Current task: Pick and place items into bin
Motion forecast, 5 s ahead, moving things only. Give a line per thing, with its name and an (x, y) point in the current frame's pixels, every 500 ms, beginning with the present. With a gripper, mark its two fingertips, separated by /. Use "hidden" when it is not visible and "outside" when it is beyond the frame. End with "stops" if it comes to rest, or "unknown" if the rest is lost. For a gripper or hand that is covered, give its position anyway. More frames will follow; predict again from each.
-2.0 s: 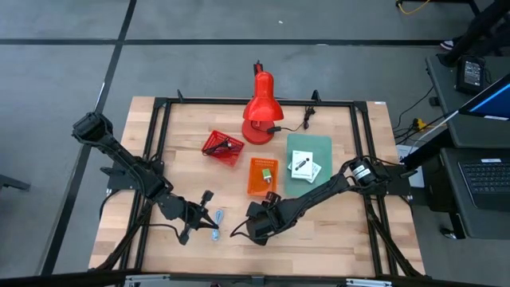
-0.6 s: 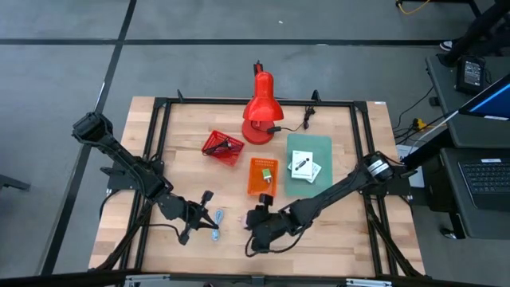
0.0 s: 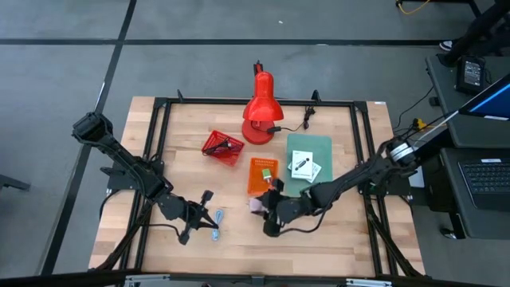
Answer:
pink block: (256, 206) (259, 188) (261, 181) (262, 182) (262, 182) (262, 184) stops
robot's left gripper: (219, 228)/(218, 228) (219, 226)/(219, 226) (220, 223)/(220, 223) (223, 215)/(223, 215) (223, 215)/(223, 216) (224, 215)/(223, 215) (224, 214)/(224, 214) (224, 214)/(224, 214) (225, 215)/(225, 215) (229, 221)/(229, 221) (225, 222)/(225, 222)
robot's right gripper: (252, 211)/(254, 202) (257, 192)/(260, 184) (261, 186)/(264, 178) (262, 188)/(264, 178) (262, 187)/(264, 177) (262, 190)/(264, 180) (262, 191)/(264, 176) (262, 186)/(263, 180) (267, 187)/(267, 186) (272, 189)/(272, 189) (276, 204)/(276, 204)

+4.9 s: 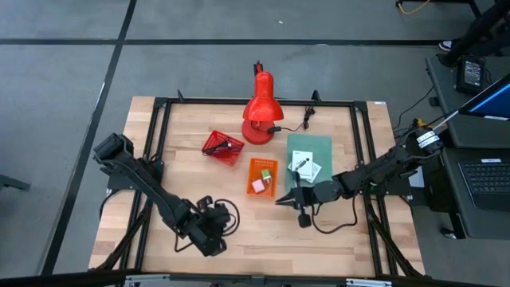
light blue coiled cable: hidden hidden hidden hidden hidden hidden (234, 204) hidden hidden hidden (227, 145)
robot's left gripper: (227, 226)/(227, 226) (219, 216)/(221, 219) (214, 219)/(221, 224) (214, 222)/(221, 227) (213, 225)/(218, 230) (218, 227)/(219, 228) (229, 205)/(229, 207) (232, 175)/(232, 177) (229, 157)/(229, 158) (222, 146)/(222, 147) (226, 148)/(226, 149)

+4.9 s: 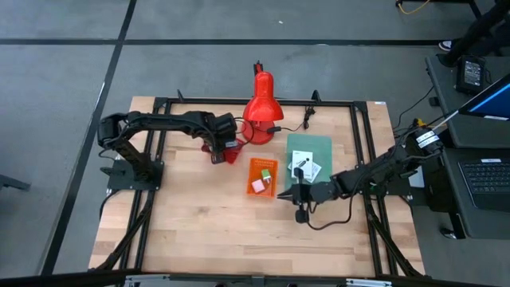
robot's left gripper: (223, 146)/(223, 147) (227, 149)/(227, 151) (228, 145)/(229, 149) (228, 147)/(228, 147) (221, 165)/(221, 165) (212, 166)/(212, 166) (206, 164)/(206, 164) (204, 163)/(204, 163) (203, 162)/(203, 162) stops
robot's right gripper: (278, 197)/(278, 197) (277, 194)/(277, 193) (277, 194)/(277, 193) (277, 194)/(277, 193) (276, 194)/(276, 193) (276, 194)/(276, 193) (275, 193)/(275, 193) (275, 193)/(275, 192) (298, 174)/(298, 174) (320, 167)/(320, 167) (320, 169)/(320, 169)

